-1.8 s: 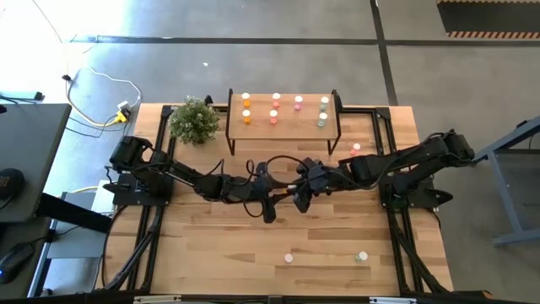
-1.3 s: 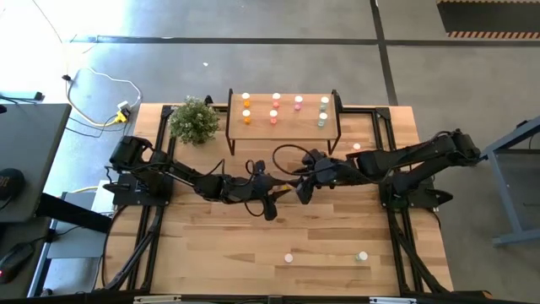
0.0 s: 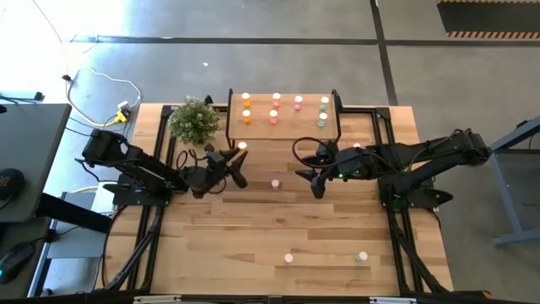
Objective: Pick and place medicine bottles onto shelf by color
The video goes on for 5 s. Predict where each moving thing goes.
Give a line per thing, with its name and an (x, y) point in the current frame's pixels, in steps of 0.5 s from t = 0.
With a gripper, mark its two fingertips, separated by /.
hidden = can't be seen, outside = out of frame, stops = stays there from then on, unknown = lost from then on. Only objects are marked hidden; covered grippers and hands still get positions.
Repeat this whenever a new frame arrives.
orange bottle with white cap: (238, 152) (242, 139) (244, 135) (245, 133) (245, 133) (244, 133) (247, 131) stops
robot's left gripper: (243, 148)/(247, 152) (246, 135)/(250, 139) (248, 130)/(252, 134) (247, 128)/(251, 132) (249, 131)/(254, 135) (245, 131)/(251, 134) (248, 129)/(253, 131) (244, 127)/(249, 130) stops
robot's right gripper: (296, 171)/(300, 161) (298, 156)/(304, 146) (321, 141)/(327, 130) (334, 133)/(341, 122) stops

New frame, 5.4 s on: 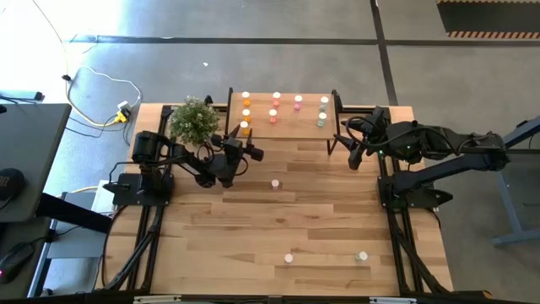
robot's left gripper: (241, 125)/(251, 129) (241, 122)/(251, 126) (239, 118)/(250, 122) (230, 107)/(242, 111) (224, 115)/(236, 121) (234, 149)/(242, 159) (238, 172)/(242, 184) (237, 182)/(239, 193) (237, 181)/(239, 192) (236, 176)/(237, 188) (237, 177)/(237, 188)
robot's right gripper: (334, 135)/(340, 123) (334, 135)/(341, 123) (334, 135)/(341, 123) (334, 135)/(341, 123) (332, 144)/(338, 135) (322, 170)/(326, 161) (308, 182)/(311, 171) (294, 189)/(297, 177) (286, 186)/(290, 173) (282, 178)/(287, 164) (283, 194)/(289, 182)

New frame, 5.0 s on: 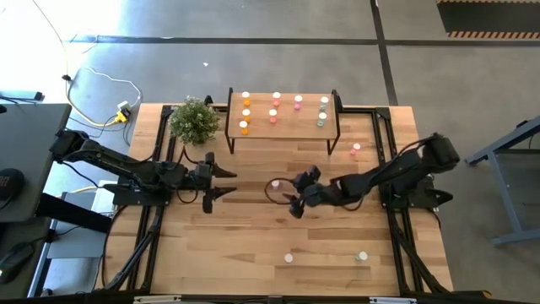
pink bottle with white cap: (275, 184) (275, 184) (275, 184) (275, 184) (276, 183) (278, 179) (288, 158) (298, 137) (303, 122) (299, 118) (296, 114)
robot's right gripper: (283, 194)/(289, 182) (281, 197)/(289, 187) (275, 190)/(284, 180) (271, 189)/(278, 179) (272, 186)/(277, 180) (273, 185)/(275, 181) (270, 178)/(273, 174) (286, 144)/(289, 140) (304, 113)/(308, 109) (296, 117)/(300, 114) (293, 114)/(296, 111)

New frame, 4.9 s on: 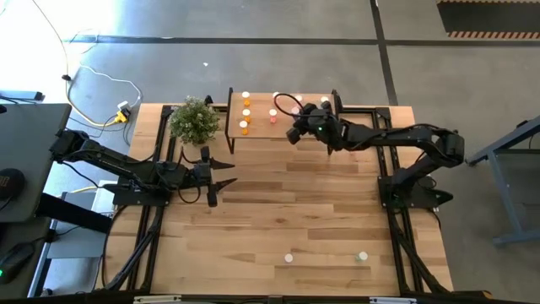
robot's right gripper: (292, 115)/(296, 111) (294, 116)/(298, 113) (294, 117)/(299, 114) (294, 117)/(299, 114) (293, 118)/(299, 115) (292, 116)/(300, 112) (291, 110)/(299, 106) (292, 110)/(300, 104) (307, 138)/(315, 132) (329, 152)/(338, 147) (337, 161)/(345, 158)

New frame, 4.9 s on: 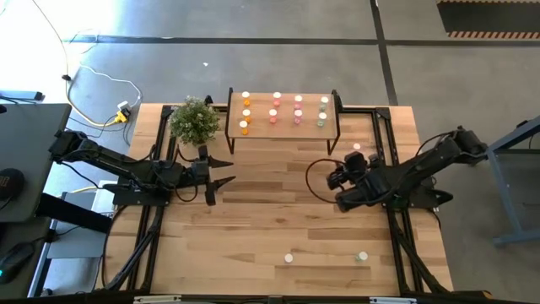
robot's left gripper: (234, 165)/(236, 177) (232, 154)/(235, 165) (232, 151)/(235, 162) (230, 147)/(233, 158) (230, 144)/(232, 154) stops
robot's right gripper: (336, 161)/(344, 157) (319, 160)/(325, 155) (295, 134)/(300, 128) (271, 114)/(276, 107) (248, 110)/(252, 103) (248, 116)/(252, 109) (249, 122)/(253, 115) (249, 118)/(253, 111) stops

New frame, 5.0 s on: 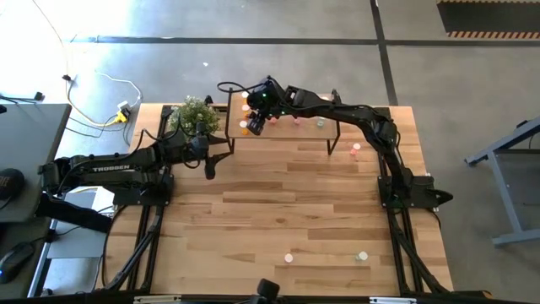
robot's left gripper: (230, 142)/(232, 153) (231, 140)/(234, 151) (234, 134)/(237, 145) (238, 130)/(242, 140) (242, 128)/(247, 137) (245, 137)/(249, 147) (239, 135)/(244, 146) (225, 139)/(230, 150) (223, 144)/(227, 154) stops
robot's right gripper: (248, 116)/(251, 110) (248, 112)/(252, 105) (250, 105)/(254, 98) (256, 103)/(260, 95) (256, 104)/(260, 96) (256, 104)/(261, 96) (257, 115)/(261, 107) (262, 134)/(267, 126) (262, 136)/(268, 130) (254, 131)/(262, 126) (254, 123)/(261, 119)

